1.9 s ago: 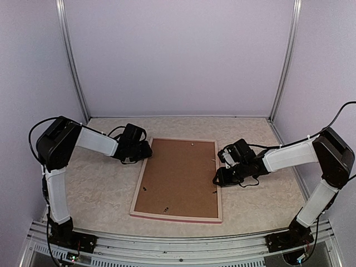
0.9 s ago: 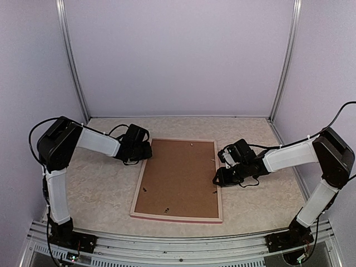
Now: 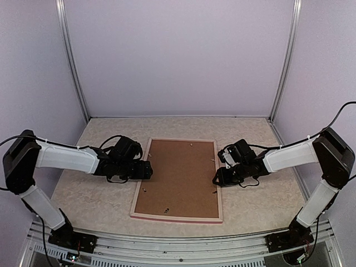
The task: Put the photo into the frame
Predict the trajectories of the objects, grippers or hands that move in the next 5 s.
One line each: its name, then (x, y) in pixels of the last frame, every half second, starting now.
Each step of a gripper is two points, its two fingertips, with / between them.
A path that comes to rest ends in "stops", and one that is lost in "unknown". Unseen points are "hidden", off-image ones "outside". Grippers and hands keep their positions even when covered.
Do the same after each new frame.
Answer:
robot's left gripper: (136, 173)/(152, 172) (135, 189)/(148, 189) (136, 190)/(144, 190) (136, 190)/(142, 190) (135, 191)/(143, 190) (131, 190)/(140, 189) (133, 190)/(141, 189) (134, 189)/(140, 189) (132, 189)/(137, 189) (129, 189)/(141, 189) (133, 190)/(140, 190)

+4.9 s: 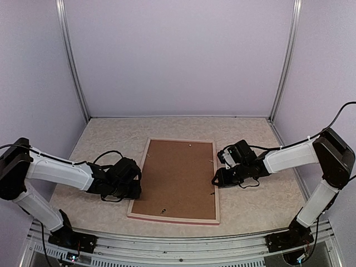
robot's left gripper: (133, 190)/(140, 190) (134, 190)/(138, 190) (131, 189)/(139, 189) (130, 189)/(139, 189) (135, 190)/(139, 189) (129, 191)/(140, 189) (130, 190)/(138, 189) (135, 188)/(138, 188) (134, 187)/(138, 187) (130, 185)/(140, 186) (136, 183)/(139, 183)

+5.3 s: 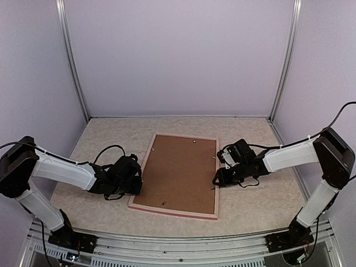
robot's left gripper: (132, 182)/(141, 184) (132, 180)/(143, 181) (135, 181)/(146, 182) (138, 175)/(151, 176) (135, 183)/(148, 185) (137, 183)/(148, 185) (141, 185)/(148, 187) (142, 186)/(148, 187) (142, 186)/(147, 187) (137, 188)/(148, 188) (138, 188)/(149, 188)
robot's right gripper: (213, 182)/(220, 181) (216, 180)/(221, 179) (222, 173)/(227, 172) (220, 169)/(227, 168) (221, 170)/(227, 168) (222, 170)/(228, 168) stops

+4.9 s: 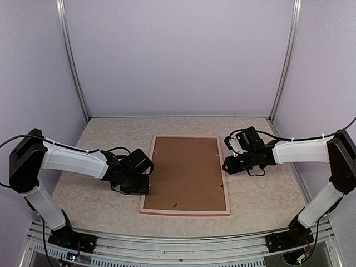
robot's left gripper: (136, 189)/(148, 189) (143, 186)/(150, 187) (144, 186)/(148, 187) (140, 184)/(147, 185) (135, 176)/(152, 177) (131, 175)/(148, 175) (127, 171)/(145, 171) (130, 162)/(150, 164) (135, 157)/(154, 162) (135, 153)/(153, 158) (134, 148)/(152, 152)
robot's right gripper: (223, 168)/(230, 166) (223, 168)/(230, 166) (223, 168)/(230, 166) (224, 168)/(231, 167) (221, 173)/(231, 171) (219, 172)/(223, 171) (223, 168)/(226, 167) (212, 164)/(217, 159) (217, 161)/(231, 153) (233, 174)/(249, 173) (231, 189)/(248, 190)

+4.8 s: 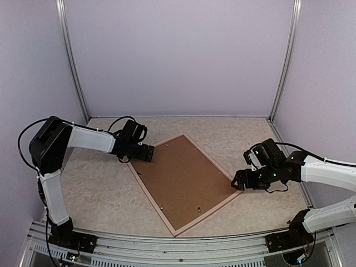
wooden picture frame with brown backing: (181, 178) (181, 178) (181, 178) (185, 177) (193, 179) stops
robot's left gripper: (134, 151)/(152, 155) (134, 141)/(152, 145) (138, 149)/(154, 151) (135, 158)/(145, 159) (144, 186)/(156, 189) (137, 176)/(157, 178) (142, 167)/(157, 169) (144, 164)/(154, 165) (144, 164)/(152, 164) (140, 165)/(153, 165) (138, 166)/(155, 166)
robot's right gripper: (232, 184)/(248, 185) (230, 198)/(247, 198) (223, 197)/(239, 198) (224, 181)/(240, 183) (229, 162)/(245, 161) (227, 160)/(244, 158) (229, 163)/(246, 161) (230, 165)/(246, 163) (231, 167)/(247, 165) (232, 169)/(248, 167) (235, 169)/(251, 167)

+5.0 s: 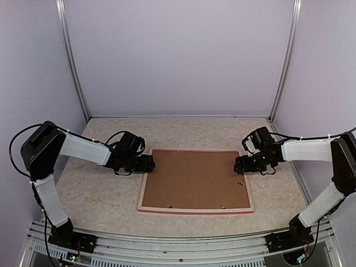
wooden picture frame with brown backing: (196, 180) (196, 180) (195, 180) (195, 179) (193, 178) (191, 176) stops
robot's left gripper: (139, 166)/(154, 166) (137, 161)/(156, 160) (137, 163)/(156, 162) (138, 164)/(157, 163) (139, 171)/(159, 172) (137, 172)/(157, 174) (138, 173)/(156, 175) (138, 173)/(156, 175) (138, 173)/(156, 175) (135, 173)/(155, 174) (134, 159)/(154, 158)
robot's right gripper: (234, 169)/(250, 167) (237, 180)/(253, 178) (236, 186)/(251, 184) (238, 184)/(247, 183) (238, 181)/(247, 181) (235, 179)/(245, 178) (232, 178)/(242, 178) (234, 175)/(241, 176) (237, 174)/(241, 175) (234, 174)/(245, 176) (237, 175)/(247, 175)

